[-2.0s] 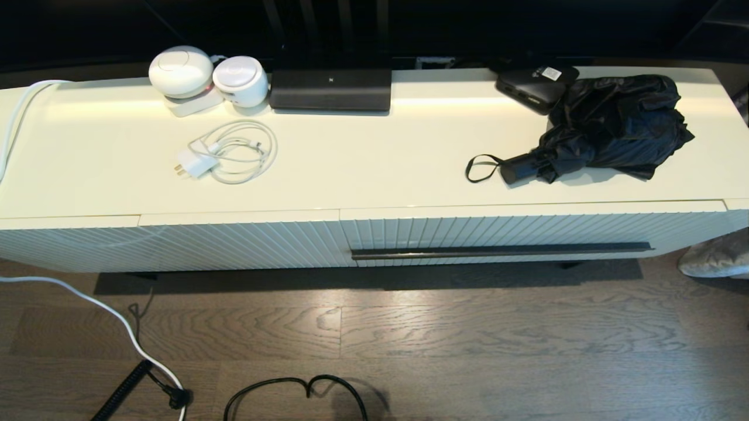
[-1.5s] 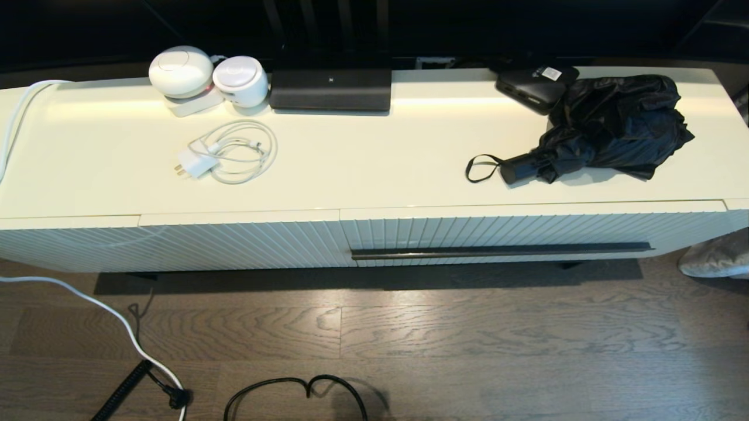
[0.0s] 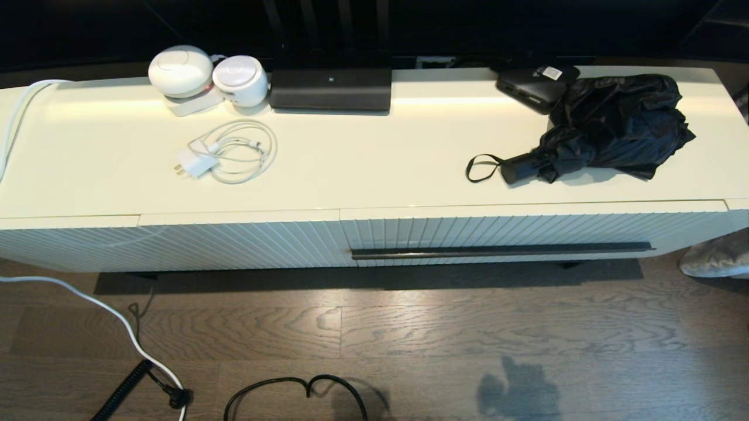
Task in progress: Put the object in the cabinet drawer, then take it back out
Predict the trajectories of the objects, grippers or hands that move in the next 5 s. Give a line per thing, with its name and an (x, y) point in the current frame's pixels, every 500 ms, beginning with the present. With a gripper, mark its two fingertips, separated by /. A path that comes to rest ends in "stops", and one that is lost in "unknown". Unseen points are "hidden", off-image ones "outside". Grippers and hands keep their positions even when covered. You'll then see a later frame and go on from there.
robot's right gripper: (743, 300)/(744, 297) (660, 274)/(661, 272) (604, 244)/(604, 242) (558, 255)/(559, 247) (557, 299)/(561, 252) (545, 320)/(547, 261) (521, 323)/(524, 266) (498, 315)/(503, 261) (487, 303)/(495, 253) (481, 295)/(489, 246) (480, 302)/(487, 253)

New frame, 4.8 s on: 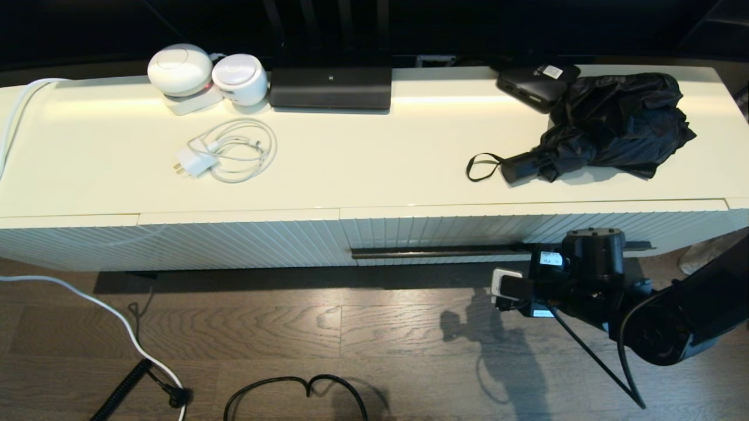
cream cabinet drawer: (527, 232) (528, 234) (528, 236) (529, 239) (530, 242) stops
robot's right gripper: (480, 298)/(487, 249) (482, 307)/(487, 257) (489, 325)/(492, 272) (501, 345)/(502, 289) (515, 360)/(515, 300) (539, 358)/(540, 309) (612, 352)/(612, 350) (709, 340)/(709, 337) (609, 265)/(610, 263) (543, 261)/(543, 259) (530, 254)/(530, 252)

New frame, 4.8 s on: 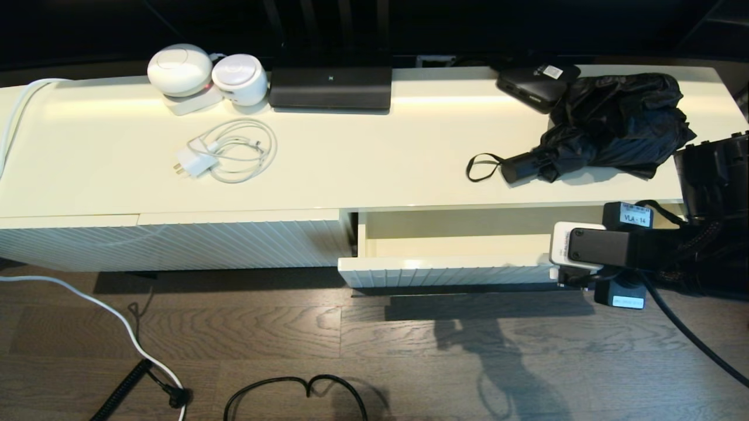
cream cabinet drawer: (530, 247) (530, 247) (530, 247) (530, 247) (531, 254) (531, 261) (532, 272) (534, 286) stops
robot's right gripper: (531, 258)/(532, 256) (525, 238)/(525, 237) (515, 238)/(515, 237) (514, 242)/(514, 241) (524, 262)/(524, 260) (531, 290)/(531, 288) (536, 323)/(536, 321) (550, 353)/(550, 351) (559, 367)/(559, 365) (554, 292)/(554, 290) (587, 193)/(588, 191)

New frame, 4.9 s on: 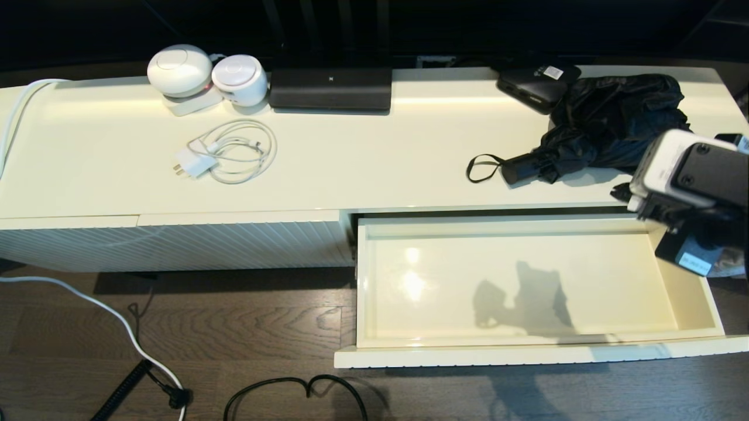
robot's right gripper: (581, 206)/(582, 204) (634, 179)/(636, 178) (599, 153)/(601, 153) (578, 153)/(580, 153) (572, 164)/(593, 182) (536, 143)/(579, 185) (534, 146)/(579, 191) (522, 140)/(566, 187) (511, 145)/(554, 191) (520, 156)/(542, 180) (527, 169)/(548, 189)

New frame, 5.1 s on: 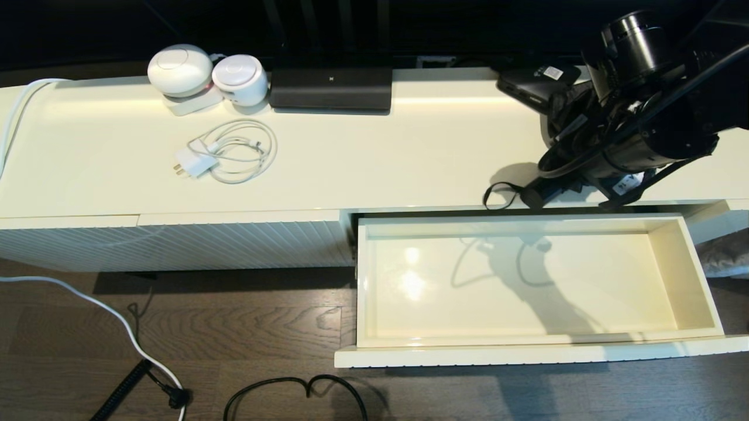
black folding umbrella: (604, 138) (604, 159) (604, 181) (611, 197) (616, 219) (617, 245) (615, 261) (606, 276) (593, 287) (581, 289) (575, 292)
robot's right gripper: (530, 171)/(551, 190) (548, 198)/(562, 212) (536, 209)/(547, 223) (545, 232)/(557, 246) (561, 247)/(573, 261) (574, 271)/(587, 284) (592, 268)/(605, 282) (587, 285)/(594, 293) (556, 293)/(562, 300) (536, 264)/(572, 297) (544, 222)/(610, 271)

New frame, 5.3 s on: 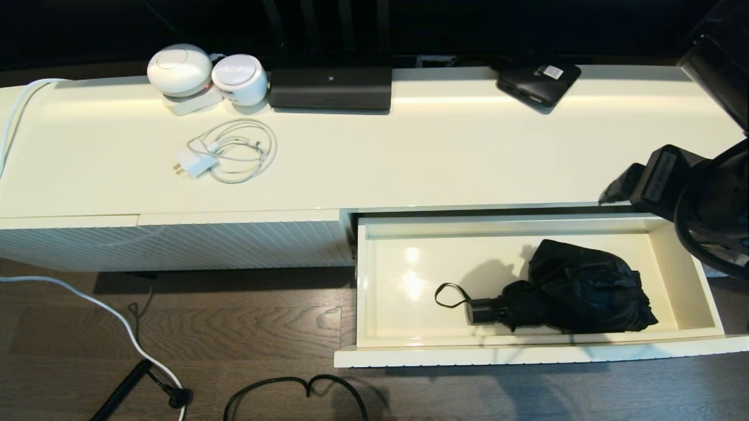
cream cabinet drawer: (535, 290) (535, 290) (535, 290) (535, 290) (535, 290) (535, 290) (535, 290) (535, 288) (532, 272) (532, 263) (531, 253)
black folding umbrella: (575, 292) (575, 292) (575, 292) (575, 292) (575, 292) (575, 292) (574, 292) (573, 290) (568, 269) (563, 254) (559, 239)
robot's right gripper: (572, 207)/(662, 244) (619, 280)/(624, 280) (671, 326)/(672, 324) (648, 389)/(648, 386) (583, 409)/(583, 407) outside/(570, 419) (551, 399)/(551, 397) (526, 364)/(526, 362) (517, 340)/(517, 339) (500, 310)/(500, 308) (500, 285)/(500, 284)

